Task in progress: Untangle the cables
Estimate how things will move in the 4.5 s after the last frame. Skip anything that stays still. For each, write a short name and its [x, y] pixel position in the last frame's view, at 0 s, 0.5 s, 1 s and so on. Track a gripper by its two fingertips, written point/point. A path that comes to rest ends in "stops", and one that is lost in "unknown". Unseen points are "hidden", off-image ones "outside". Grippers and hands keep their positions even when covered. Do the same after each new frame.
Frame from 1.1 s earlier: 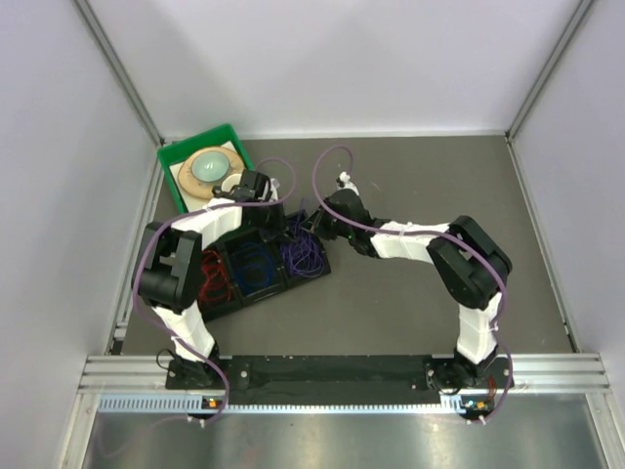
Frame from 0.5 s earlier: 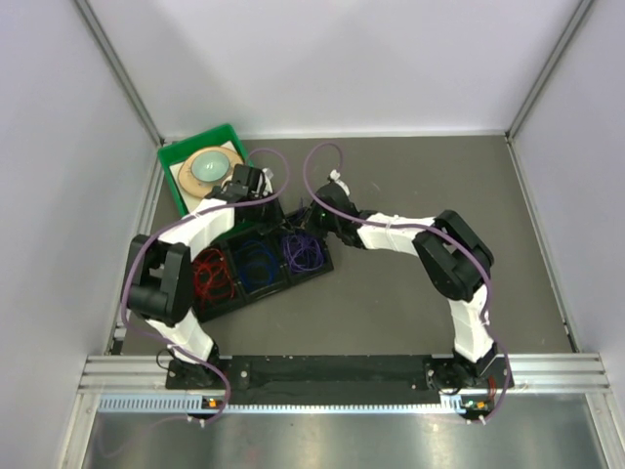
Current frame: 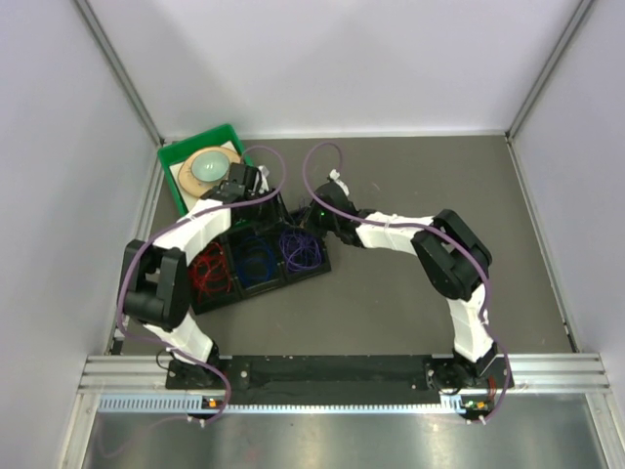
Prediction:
black three-compartment tray: [256, 260] [253, 259] [251, 261] [260, 261] [268, 262] [271, 262] stops
purple cable: [301, 249] [299, 248] [295, 249] [306, 252] [315, 255] [318, 256] [320, 256] stops
blue cable: [255, 262] [252, 259] [248, 259] [259, 258] [268, 261] stops
red cable: [209, 271] [206, 267] [203, 268] [213, 264] [222, 262] stops
robot's left gripper: [282, 231]/[294, 225] [268, 212]/[280, 205] [256, 207]/[267, 200] [252, 208]/[264, 200] [250, 205]/[262, 198] stops
robot's right gripper: [294, 225]/[294, 225] [295, 228]/[295, 228] [294, 229]/[294, 229] [308, 232]/[309, 232] [317, 238]/[322, 238] [313, 228]/[323, 227] [304, 228]/[332, 225] [300, 219]/[329, 217] [309, 221]/[340, 217] [334, 201]/[368, 202]

